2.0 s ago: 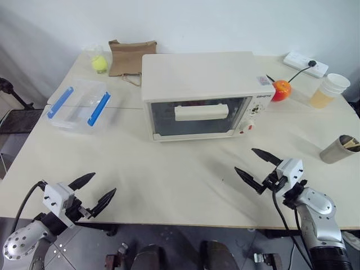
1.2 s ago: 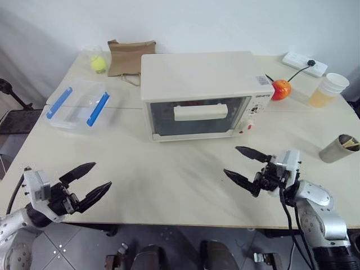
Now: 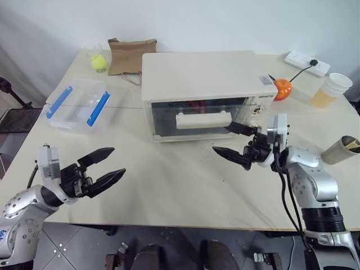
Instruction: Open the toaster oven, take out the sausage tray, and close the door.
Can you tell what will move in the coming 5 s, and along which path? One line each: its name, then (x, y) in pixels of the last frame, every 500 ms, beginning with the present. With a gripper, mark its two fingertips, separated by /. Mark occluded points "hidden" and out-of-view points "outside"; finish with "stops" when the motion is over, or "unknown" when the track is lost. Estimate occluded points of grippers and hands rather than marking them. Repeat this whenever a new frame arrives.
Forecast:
glass oven door with white handle: (201, 122) (202, 132) (200, 130) (207, 152) (201, 160) (198, 161) (198, 161) (198, 161) (198, 161) (198, 161) (205, 160)
metal baking tray: (195, 102) (195, 102) (195, 102) (203, 102) (197, 101) (193, 101) (193, 101) (193, 101) (193, 101) (192, 115) (202, 133)
red sausage: (192, 101) (192, 101) (191, 101) (200, 101) (194, 100) (190, 100) (190, 100) (190, 100) (190, 100) (191, 111) (201, 128)
red sausage: (203, 102) (203, 102) (202, 102) (211, 102) (205, 101) (201, 101) (201, 101) (201, 101) (201, 101) (205, 113) (217, 132)
left gripper: (115, 148)/(126, 169) (126, 118)/(134, 128) (160, 115)/(162, 116) (173, 145)/(174, 147) (171, 156)/(172, 159) (138, 142)/(149, 155) (135, 140)/(148, 157) (138, 138)/(152, 155) (148, 129)/(160, 147) (151, 118)/(163, 135) (141, 128)/(152, 143)
right gripper: (224, 127)/(211, 147) (226, 140)/(213, 167) (225, 138)/(212, 165) (263, 165)/(250, 189) (262, 120)/(241, 147) (213, 105)/(200, 131) (207, 105)/(199, 123) (203, 109)/(200, 118) (201, 111)/(201, 115) (206, 128)/(206, 132) (217, 147)/(218, 151)

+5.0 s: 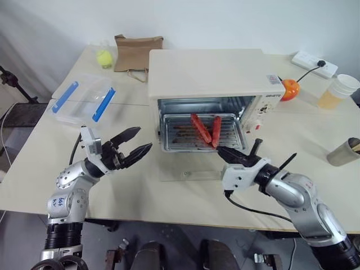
glass oven door with white handle: (205, 160) (204, 160) (203, 160) (203, 160) (203, 160) (203, 160) (202, 160) (202, 157) (205, 144) (209, 130) (211, 119)
metal baking tray: (202, 133) (202, 141) (201, 149) (199, 146) (182, 154) (138, 169) (97, 172) (87, 156) (105, 162) (129, 169) (164, 174)
red sausage: (201, 128) (199, 136) (198, 143) (196, 141) (180, 149) (137, 165) (98, 170) (88, 155) (102, 164) (120, 173) (148, 179)
red sausage: (217, 132) (215, 138) (214, 145) (213, 143) (200, 150) (162, 159) (122, 154) (111, 137) (123, 146) (138, 156) (164, 164)
left gripper: (141, 128)/(152, 143) (158, 138)/(164, 148) (175, 149)/(175, 152) (177, 148)/(176, 150) (162, 158)/(161, 161) (123, 178)/(123, 181) (88, 185)/(89, 188) (80, 169)/(82, 173) (95, 174)/(96, 177) (114, 177)/(115, 181) (143, 179)/(143, 182)
right gripper: (217, 147)/(218, 151) (217, 155)/(219, 159) (218, 163)/(219, 167) (216, 161)/(217, 165) (232, 149)/(227, 166) (269, 148)/(264, 159) (249, 166)/(249, 168) (238, 167)/(238, 169) (248, 163)/(247, 173) (259, 162)/(256, 182) (273, 164)/(267, 194)

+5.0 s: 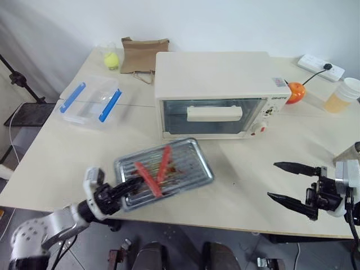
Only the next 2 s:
glass oven door with white handle: (211, 119) (212, 119) (222, 120) (220, 120) (206, 119)
metal baking tray: (164, 174) (200, 181) (210, 177) (209, 182) (198, 182)
red sausage: (148, 179) (190, 182) (202, 178) (201, 183) (191, 183)
red sausage: (164, 164) (224, 192) (250, 199) (247, 202) (237, 198)
left gripper: (143, 179)/(143, 182) (180, 178)/(179, 181) (192, 173)/(191, 176) (193, 176)/(188, 179) (170, 179)/(166, 181)
right gripper: (273, 164)/(267, 194) (279, 177)/(269, 206) (286, 179)/(276, 209) (289, 179)/(277, 210) (291, 183)/(281, 213)

